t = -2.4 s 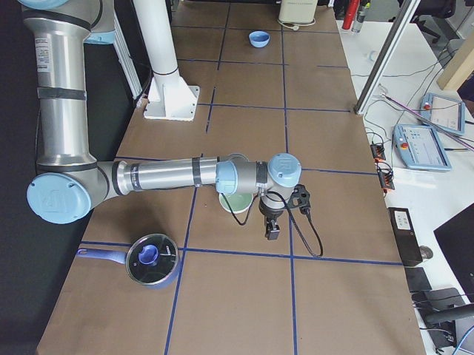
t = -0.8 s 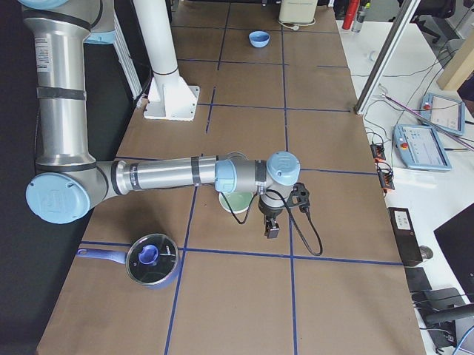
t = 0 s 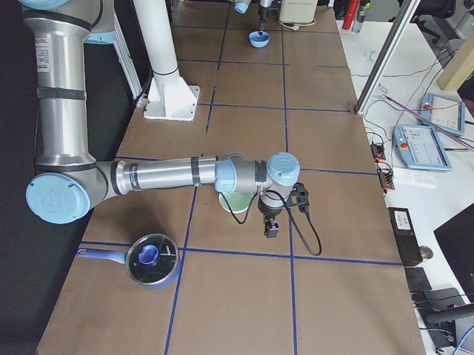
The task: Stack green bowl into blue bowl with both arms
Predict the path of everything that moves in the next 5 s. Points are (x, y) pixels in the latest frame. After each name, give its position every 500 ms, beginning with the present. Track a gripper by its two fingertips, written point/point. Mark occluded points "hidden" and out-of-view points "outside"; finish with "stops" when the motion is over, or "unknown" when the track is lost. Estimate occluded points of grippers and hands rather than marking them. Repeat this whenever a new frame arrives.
blue bowl: (259, 39) (263, 54) (266, 69) (267, 82) (259, 91) (252, 101) stops
green bowl: (236, 199) (236, 199) (236, 199) (236, 199) (236, 199) (236, 199) (236, 199) (236, 199) (236, 199) (236, 199) (244, 165)
robot's left gripper: (259, 32)/(258, 38) (260, 39)/(260, 41) (267, 59)/(268, 59) (258, 88)/(258, 89) (250, 96)/(251, 96) (249, 96)/(249, 97) (252, 87)/(253, 93) (260, 76)/(262, 81) (262, 74)/(264, 79) (263, 74)/(265, 78) (266, 69)/(269, 73)
robot's right gripper: (262, 208)/(267, 233) (261, 207)/(266, 231) (261, 206)/(266, 230) (262, 206)/(267, 230) (262, 206)/(267, 230) (262, 206)/(267, 229) (261, 202)/(268, 226) (254, 199)/(256, 221) (243, 197)/(243, 218) (238, 204)/(238, 219) (240, 201)/(240, 202)

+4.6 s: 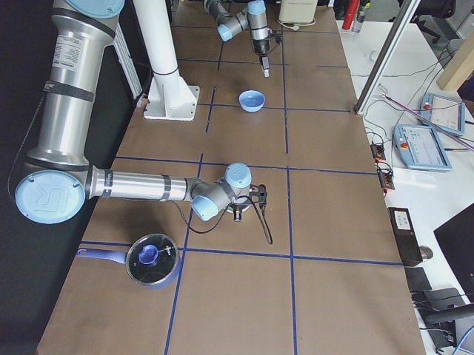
green bowl: (236, 199) (245, 159) (255, 121) (254, 111) (254, 100) stops
robot's left gripper: (263, 73)/(266, 78) (267, 67)/(269, 71) (271, 59)/(274, 61) (271, 58)/(275, 60) (271, 58)/(275, 60) (271, 58)/(275, 60) (271, 58)/(274, 60) (269, 59)/(272, 62) (270, 48)/(270, 54) (278, 19)/(274, 25) outside/(273, 4)
robot's right gripper: (237, 206)/(237, 218) (242, 195)/(242, 196) (254, 131)/(254, 132) (249, 102)/(249, 103) (250, 101)/(250, 102) (252, 102)/(251, 103) (252, 98)/(249, 107) (262, 92)/(256, 107) (278, 129)/(275, 147) (275, 183)/(281, 203) (273, 214)/(280, 238)

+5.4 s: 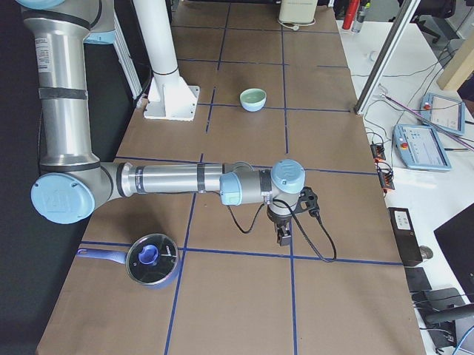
robot's left gripper: outside/(269, 4) outside/(268, 5) outside/(265, 3) outside/(263, 3) outside/(258, 2) stops

